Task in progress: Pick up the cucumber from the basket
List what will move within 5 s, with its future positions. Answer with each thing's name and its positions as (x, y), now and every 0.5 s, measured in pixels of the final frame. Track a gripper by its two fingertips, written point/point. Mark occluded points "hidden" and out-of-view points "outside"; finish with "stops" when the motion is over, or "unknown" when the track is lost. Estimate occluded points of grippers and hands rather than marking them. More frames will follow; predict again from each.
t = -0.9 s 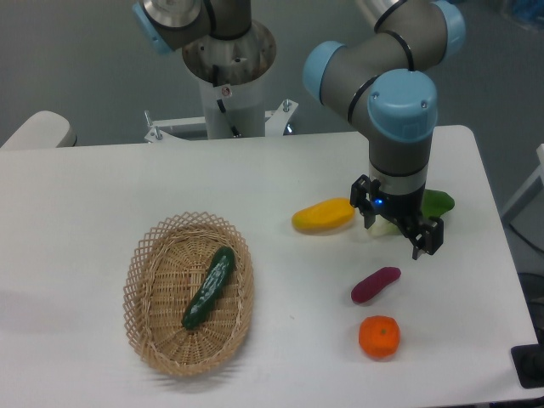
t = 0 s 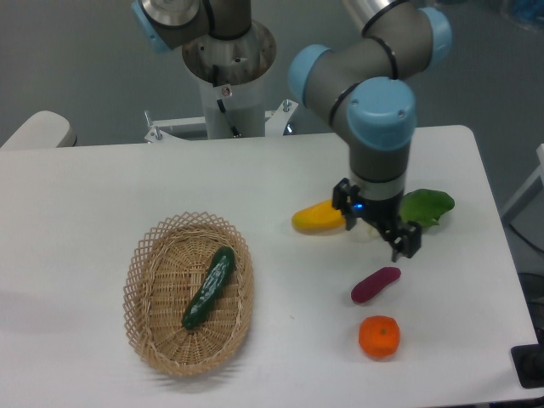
green cucumber: (208, 288) (208, 288) (208, 288) (208, 288) (208, 288) (208, 288) (205, 287) (223, 294) (266, 285) (330, 265) (393, 245)
gripper: (398, 257)/(356, 228) (331, 266)/(283, 247) (254, 273)/(209, 257) (224, 280)/(186, 257) (224, 288)/(186, 265) (224, 289)/(186, 267) (210, 286)/(202, 282) (213, 294)/(206, 290) (285, 291)/(276, 287) (377, 266)/(369, 260) (415, 242)/(407, 236)

